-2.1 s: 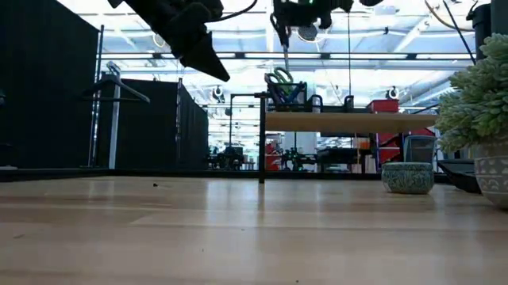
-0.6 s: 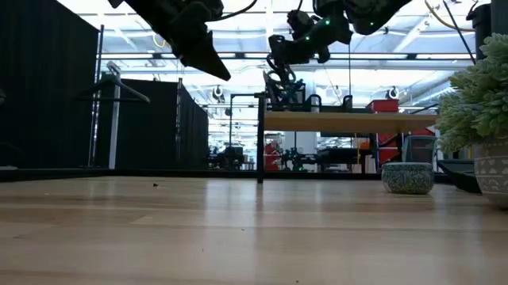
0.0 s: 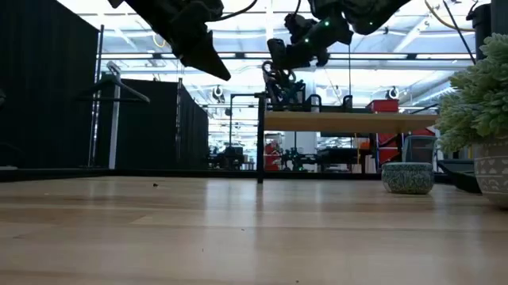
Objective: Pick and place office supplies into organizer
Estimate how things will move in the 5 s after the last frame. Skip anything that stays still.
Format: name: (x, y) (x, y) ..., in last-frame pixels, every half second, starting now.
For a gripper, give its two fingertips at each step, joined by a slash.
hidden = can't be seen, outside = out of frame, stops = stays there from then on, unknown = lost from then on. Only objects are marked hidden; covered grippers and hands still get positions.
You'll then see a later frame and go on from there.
small patterned ceramic bowl: (408, 178) (408, 178) (408, 178) (408, 178) (408, 178) (408, 178) (408, 178) (408, 178) (407, 179) (399, 176) (353, 113)
right gripper: (269, 68)/(284, 70) (277, 42)/(291, 42) (318, 55)/(326, 54) (349, 73)/(355, 72) (365, 100)/(376, 99) (380, 128)/(397, 126) (388, 146)/(404, 148) (393, 163)/(409, 168) (400, 180)/(417, 189) (397, 182)/(410, 193) (355, 119)/(362, 127)

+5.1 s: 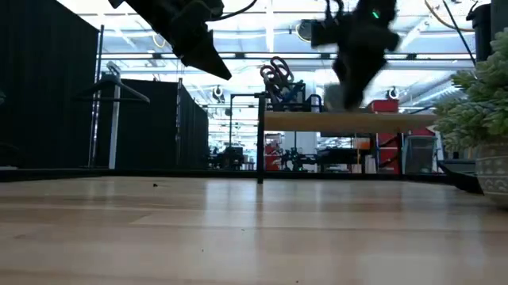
small patterned ceramic bowl: (342, 97) (331, 75) (325, 90) (324, 104) (328, 109) stops
left gripper: (230, 78)/(227, 79) (230, 78)/(227, 79) (230, 78)/(227, 79) (230, 78)/(227, 79) (230, 78)/(227, 79) (230, 78)/(227, 79) (230, 78)/(227, 79) (230, 78)/(227, 79) (230, 78)/(227, 79) (235, 77)/(232, 79) (247, 76)/(243, 79)
right gripper: (344, 103)/(351, 110) (327, 80)/(332, 84) (319, 94)/(324, 98) (318, 107)/(323, 111) (319, 108)/(326, 111) (323, 100)/(330, 102) (326, 92)/(334, 94) (340, 70)/(346, 72) (356, 46)/(360, 46) (388, 43)/(396, 44) (452, 69)/(470, 72)

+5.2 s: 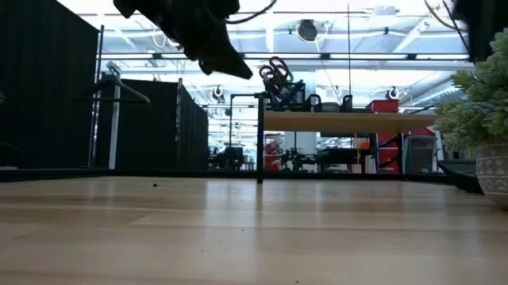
succulent in patterned gray pot: (506, 120) (506, 120) (506, 121) (486, 123) (408, 123) (378, 123) (378, 121) (376, 120) (373, 120) (371, 120) (376, 122)
left gripper: (252, 75)/(248, 78) (285, 91)/(281, 95) (302, 98)/(298, 105) (309, 123)/(305, 132) (307, 125)/(302, 134) (296, 148)/(291, 153) (301, 165)/(296, 169) (316, 152)/(312, 161) (316, 147)/(311, 159) (315, 142)/(311, 157) (324, 141)/(314, 153)
right gripper: (478, 79)/(500, 83) outside outside outside (452, 138)/(471, 143) (422, 169)/(442, 176) (416, 186)/(434, 194) (412, 165)/(419, 176) (410, 167)/(416, 176) (408, 169)/(413, 176) (407, 174)/(413, 182)

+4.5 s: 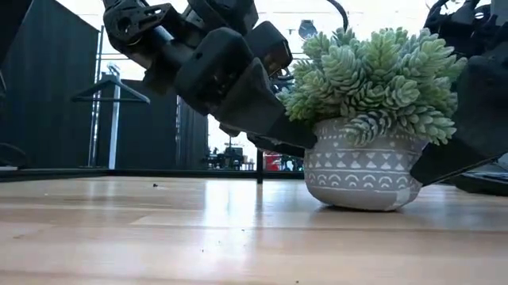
succulent in patterned gray pot: (371, 120) (376, 122) (374, 123) (364, 121) (363, 122) (371, 125) (370, 125) (370, 124) (374, 124) (377, 124) (383, 123)
left gripper: (315, 142)/(311, 157) (324, 141)/(314, 153) (325, 144)/(317, 157) (325, 146)/(319, 161) (326, 146)/(319, 161) (326, 146)/(320, 161) (326, 143)/(320, 160) (319, 142)/(318, 162) (319, 146)/(322, 162) (330, 149)/(327, 162) (341, 146)/(332, 158)
right gripper: (408, 169)/(413, 176) (407, 174)/(413, 182) (406, 173)/(406, 178) (397, 166)/(388, 161) (398, 168)/(390, 162) (407, 175)/(405, 173) (408, 175)/(404, 172) (411, 175)/(404, 169) (410, 169)/(402, 171) (406, 168)/(399, 175) (405, 169)/(401, 177)

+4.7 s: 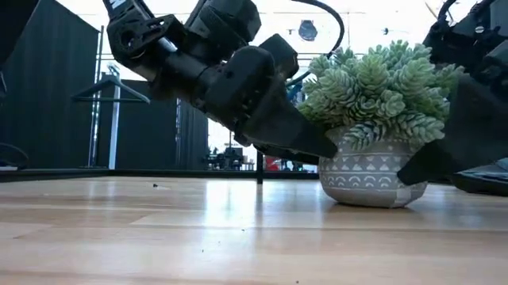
succulent in patterned gray pot: (378, 124) (386, 122) (388, 119) (373, 110) (368, 107) (380, 114) (396, 124) stops
left gripper: (336, 151)/(329, 162) (344, 143)/(335, 155) (349, 139)/(338, 152) (348, 147)/(338, 158) (347, 151)/(338, 163) (347, 150)/(339, 163) (348, 147)/(341, 161) (348, 142)/(343, 156) (362, 121)/(349, 135) (364, 126)/(356, 136) (368, 119)/(352, 135)
right gripper: (404, 169)/(398, 177) (406, 168)/(402, 177) (409, 164)/(404, 171) (411, 147)/(404, 142) (419, 141)/(409, 129) (430, 153)/(420, 149) (430, 164)/(437, 170) (435, 144)/(447, 133) (428, 142)/(421, 142) (430, 143)/(422, 142) (426, 143)/(417, 142)

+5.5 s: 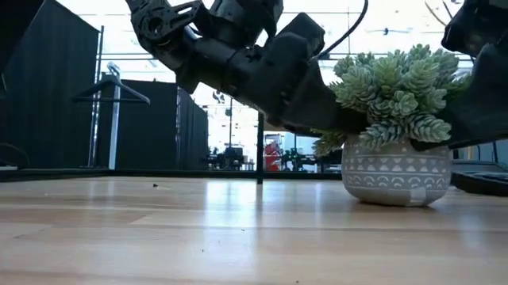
succulent in patterned gray pot: (395, 125) (391, 108) (387, 92) (383, 75) (378, 65) (374, 58) (377, 64) (376, 73) (371, 82) stops
left gripper: (369, 123)/(357, 135) (370, 103)/(357, 116) (371, 83)/(356, 96) (371, 63)/(356, 76) (366, 58)/(354, 69) (362, 54)/(354, 64) (369, 59)/(360, 68) (375, 67)/(364, 74) (380, 75)/(366, 81) (380, 77)/(366, 83) (374, 77)/(361, 82)
right gripper: (421, 142)/(412, 145) (412, 120)/(402, 124) (403, 98)/(392, 103) (394, 76)/(382, 82) (389, 67)/(376, 71) (386, 60)/(371, 63) (389, 64)/(374, 68) (400, 74)/(378, 73) (411, 84)/(383, 80) (414, 88)/(387, 84) (419, 88)/(393, 82)

